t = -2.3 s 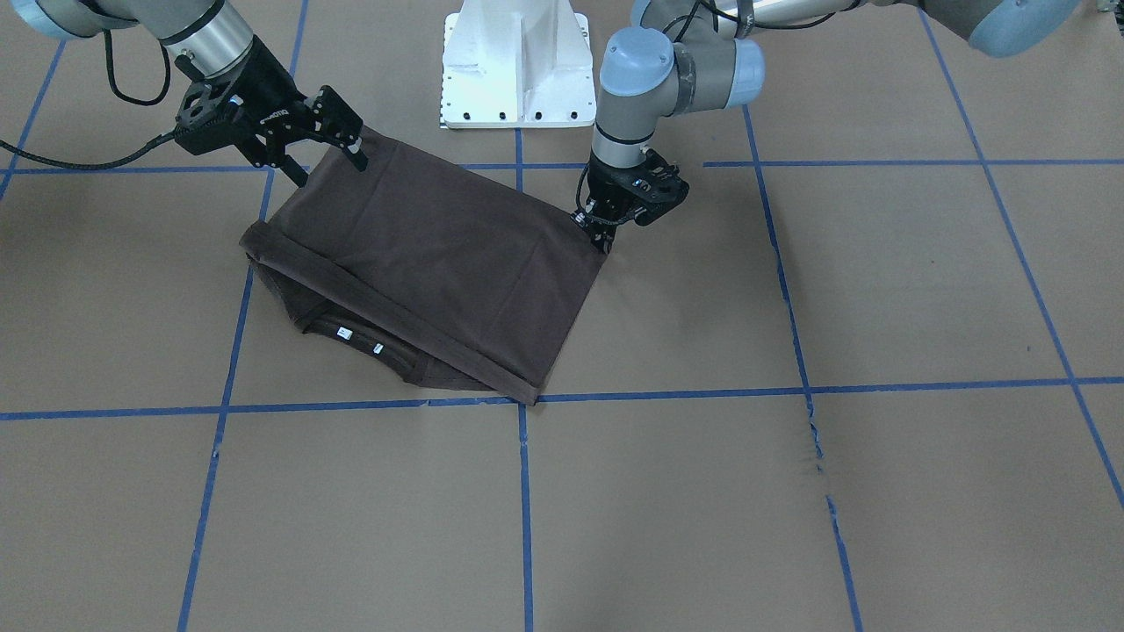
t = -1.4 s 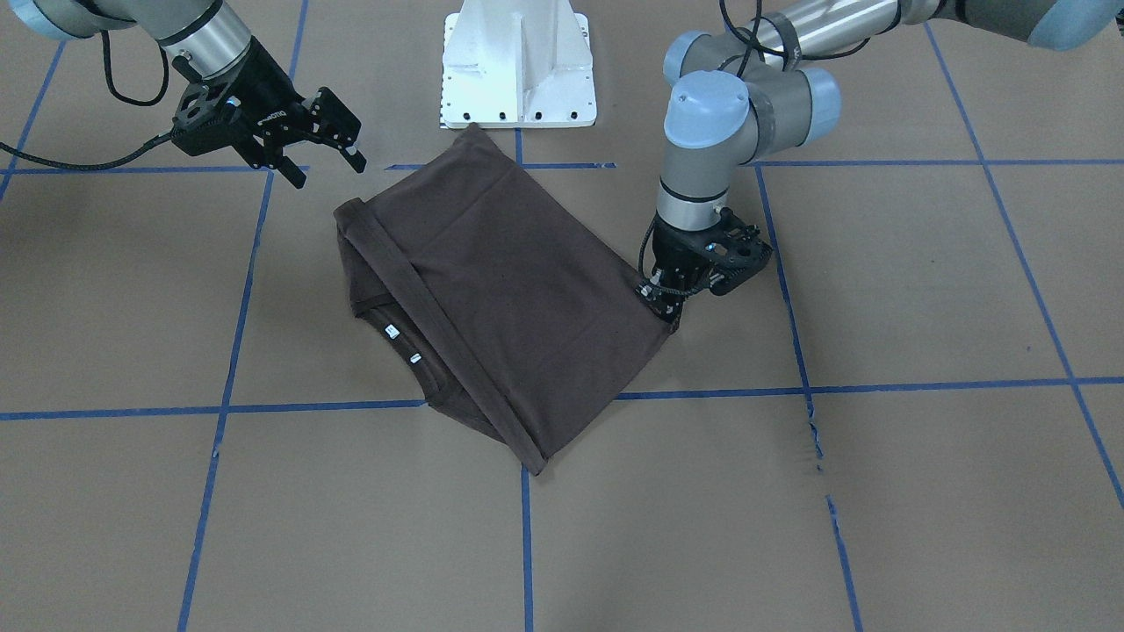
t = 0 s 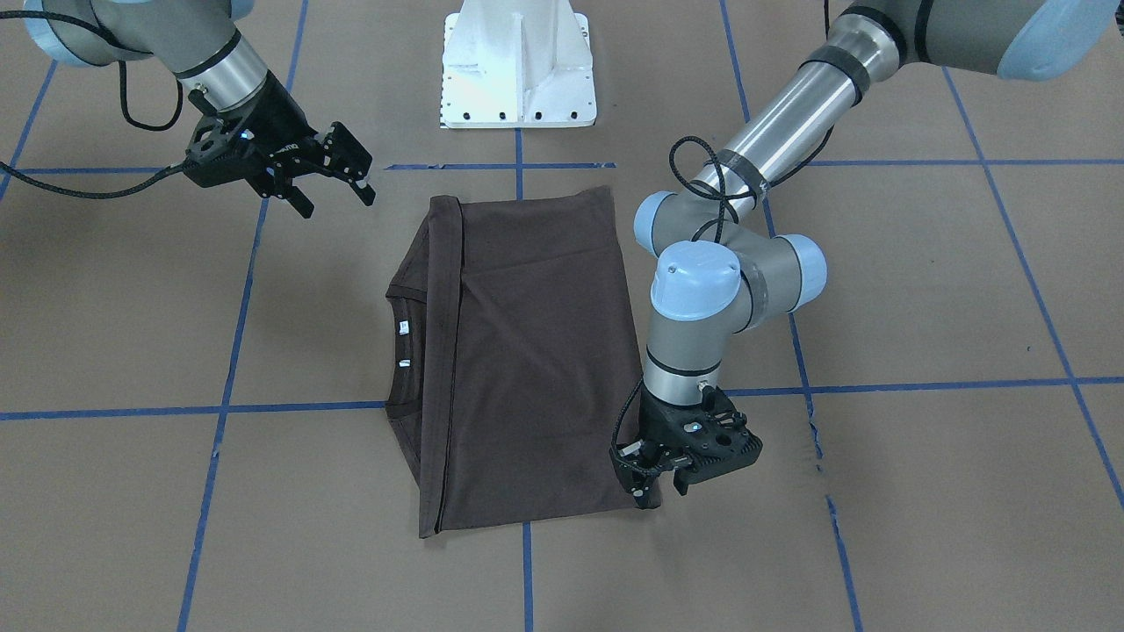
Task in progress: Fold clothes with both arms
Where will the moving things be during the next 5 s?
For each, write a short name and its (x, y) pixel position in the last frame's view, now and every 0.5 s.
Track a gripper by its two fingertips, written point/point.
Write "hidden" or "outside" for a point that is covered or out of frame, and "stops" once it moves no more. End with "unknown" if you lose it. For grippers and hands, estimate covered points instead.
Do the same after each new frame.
robot's left gripper: (672, 494)/(640, 505) (717, 455)/(651, 472) (731, 376)/(662, 388) (733, 366)/(664, 377) stops
robot's right gripper: (370, 203)/(313, 215) (412, 233)/(349, 239) (469, 241)/(407, 244) (478, 237)/(419, 239) (466, 244)/(409, 246) (459, 247)/(401, 249) (465, 251)/(407, 252) (465, 254)/(407, 256) (455, 262)/(397, 263) (429, 274)/(368, 275) (369, 273)/(306, 276)

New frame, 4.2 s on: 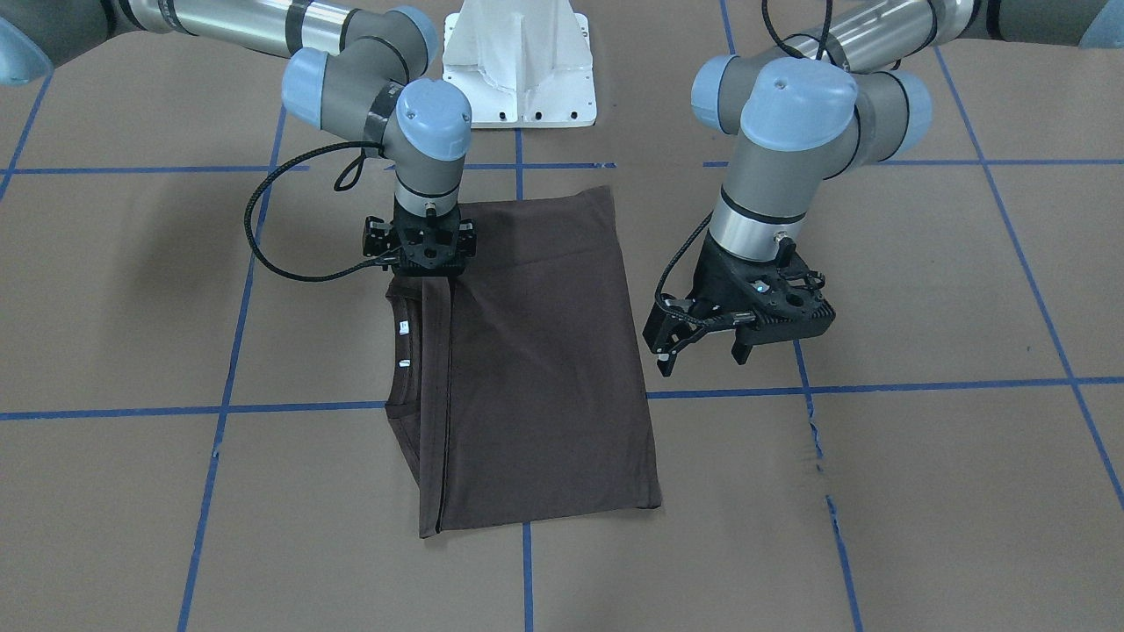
robot's left gripper: (733, 365)/(664, 375) (729, 364)/(660, 374) (727, 361)/(658, 371) (719, 353)/(651, 362) (664, 263)/(611, 278) (613, 208)/(574, 233) (614, 188)/(578, 215) (614, 191)/(582, 215) (612, 199)/(588, 218) (604, 204)/(593, 213) (595, 195)/(595, 195)
robot's right gripper: (447, 267)/(388, 267) (408, 275)/(347, 277) (369, 272)/(305, 276) (412, 274)/(345, 283) (437, 244)/(370, 253) (439, 212)/(373, 218) stops

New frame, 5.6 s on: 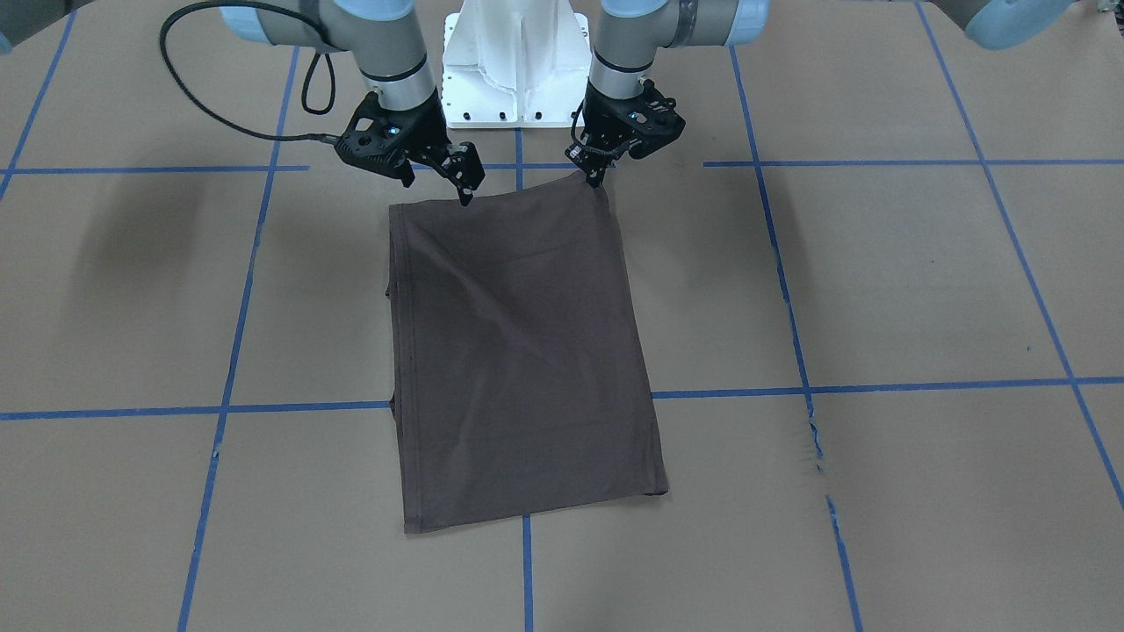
robot's right gripper: (465, 203)/(411, 187) (459, 210)/(410, 190) (448, 226)/(401, 203) (442, 234)/(396, 210) (439, 233)/(404, 215) (434, 228)/(420, 221) (436, 225)/(436, 225) (447, 233)/(423, 221) (457, 225)/(410, 202) stops

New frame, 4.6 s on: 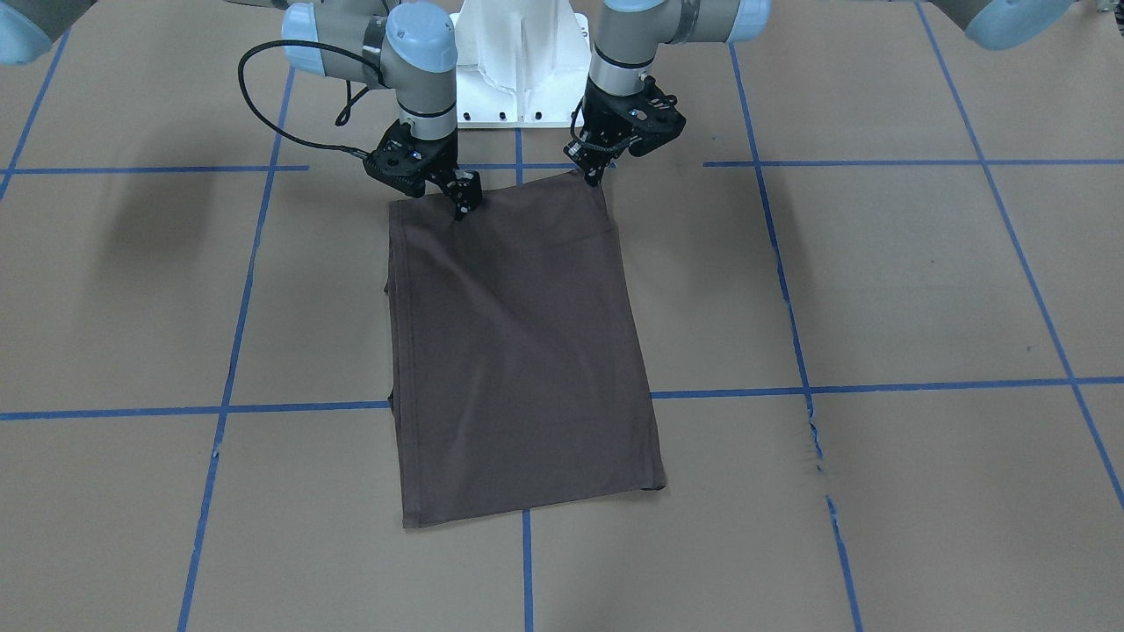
dark brown T-shirt: (520, 349) (520, 349) (520, 348) (520, 346) (520, 343) (521, 325) (522, 298) (525, 286) (530, 327) (532, 345) (531, 346)
robot's left gripper: (591, 187)/(590, 188) (591, 187)/(591, 188) (592, 188)/(591, 188) (591, 187)/(590, 187) (592, 185)/(592, 185) (590, 142)/(589, 143) (587, 100)/(587, 100) (605, 140)/(604, 140) (631, 236)/(630, 236) (703, 374)/(671, 389) (772, 396)/(713, 416)
robot's right gripper: (458, 218)/(412, 196) (459, 218)/(414, 196) (456, 217)/(424, 202) (446, 215)/(444, 214) (458, 207)/(455, 206) (454, 163)/(451, 162) (456, 135)/(453, 134) (459, 195)/(456, 194) (481, 303)/(478, 302) (471, 416)/(442, 408) (421, 459)/(352, 448)

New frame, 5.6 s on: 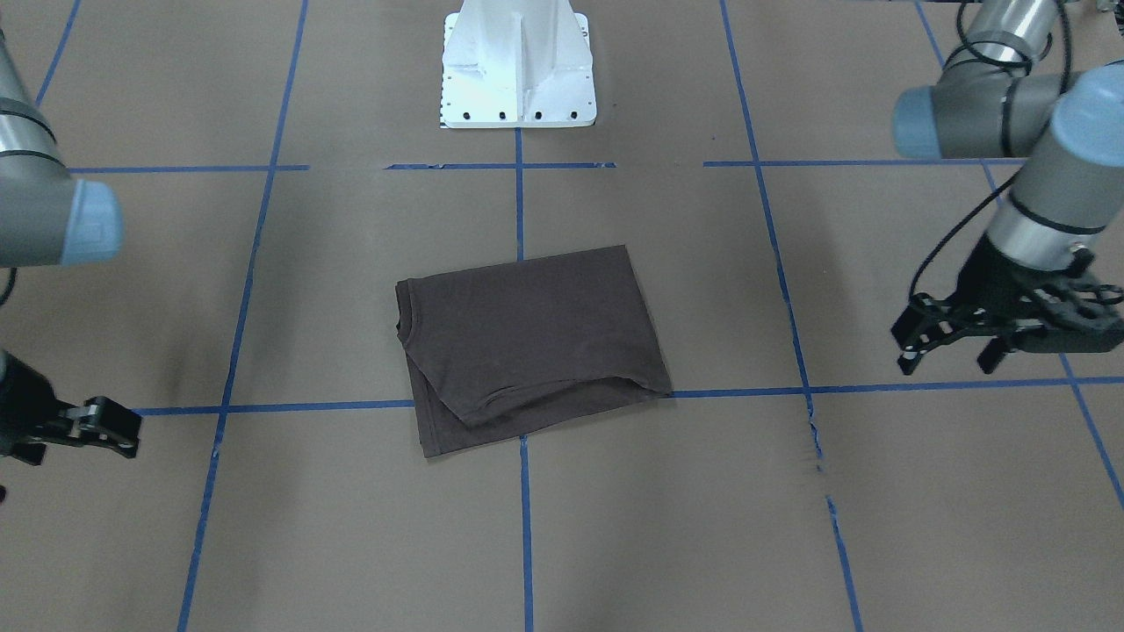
robot's left gripper: (971, 374)/(897, 375) outside outside outside outside outside outside outside stops
robot's right gripper: (138, 452)/(51, 459) outside outside outside outside outside outside outside outside outside outside

